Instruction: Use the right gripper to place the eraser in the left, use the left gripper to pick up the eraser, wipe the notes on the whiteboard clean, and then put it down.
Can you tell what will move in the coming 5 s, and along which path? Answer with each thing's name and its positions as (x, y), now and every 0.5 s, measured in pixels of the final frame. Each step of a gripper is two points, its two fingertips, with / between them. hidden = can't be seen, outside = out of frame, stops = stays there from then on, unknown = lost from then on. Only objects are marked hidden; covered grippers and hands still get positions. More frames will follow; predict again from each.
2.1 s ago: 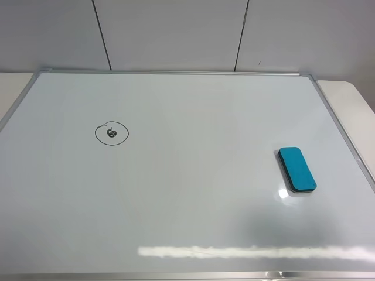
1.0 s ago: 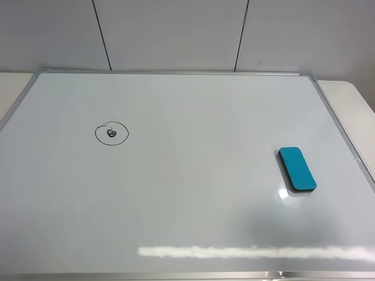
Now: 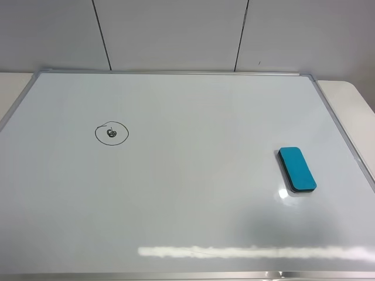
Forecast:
blue whiteboard eraser: (297, 170) (297, 170) (297, 170) (297, 170) (297, 170) (297, 170) (295, 170) (278, 171) (223, 187) (167, 183) (111, 179)
right gripper: outside outside outside (305, 163)/(308, 162) (302, 165)/(304, 164) (301, 164)/(304, 164) (298, 169)/(301, 169) (281, 170)/(284, 169) (226, 187)/(229, 185) (168, 182)/(172, 180) (111, 177)/(115, 175)

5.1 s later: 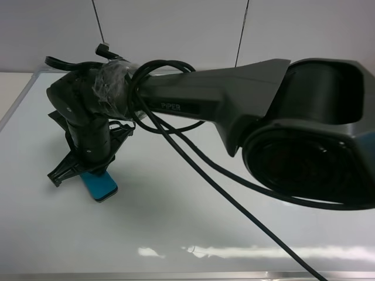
blue whiteboard eraser: (97, 179) (85, 180) stops
right gripper: (97, 176)/(101, 174) (84, 173)/(88, 171) (82, 161)/(86, 159) (117, 87)/(153, 70) outside outside outside outside outside outside outside

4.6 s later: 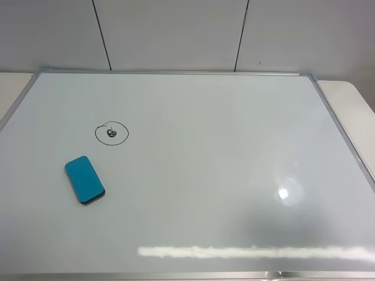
left gripper: outside outside outside outside outside outside (0, 179)/(8, 158) (0, 180)/(39, 160) (17, 174)/(74, 153) (32, 170)/(90, 148) (49, 184)/(102, 160)

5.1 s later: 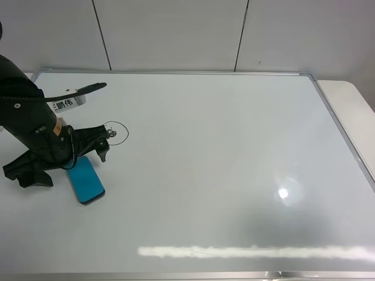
blue whiteboard eraser: (85, 180) (85, 180) (85, 180) (85, 180) (85, 181) (85, 181) (81, 175) (69, 136) (74, 139) (102, 136) (125, 137)
left gripper: (52, 186)/(104, 162) (57, 190)/(108, 167) (56, 189)/(107, 168) (56, 191)/(107, 171) (66, 187)/(100, 173) (72, 184)/(96, 174) (67, 176)/(93, 169) (56, 132)/(80, 134) (63, 135)/(83, 137) (92, 132)/(112, 135) (115, 133)/(134, 136)

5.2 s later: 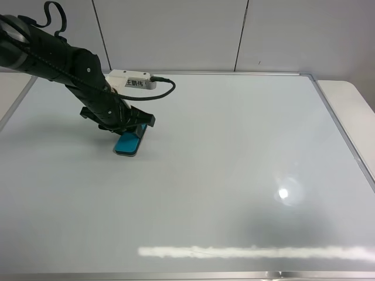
blue whiteboard eraser: (131, 139) (90, 126) (105, 127) (132, 128) (107, 130) (75, 147) (48, 169) (33, 171) (31, 168) (33, 170) (40, 170)
left gripper: (121, 135)/(140, 138) (80, 124)/(98, 126) (95, 123)/(114, 126) (122, 123)/(141, 126) (97, 128)/(117, 129) (64, 145)/(84, 145) (36, 166)/(58, 167) (20, 168)/(44, 169) (18, 164)/(42, 166) (14, 167)/(45, 169) (3, 168)/(53, 172)

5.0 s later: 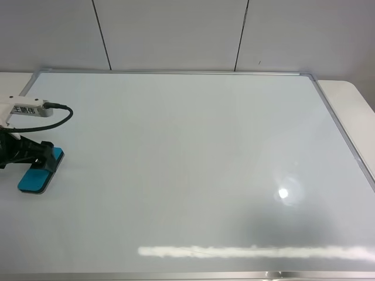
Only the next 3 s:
left gripper: (2, 168)/(54, 172) (0, 110)/(34, 112) outside outside outside outside outside

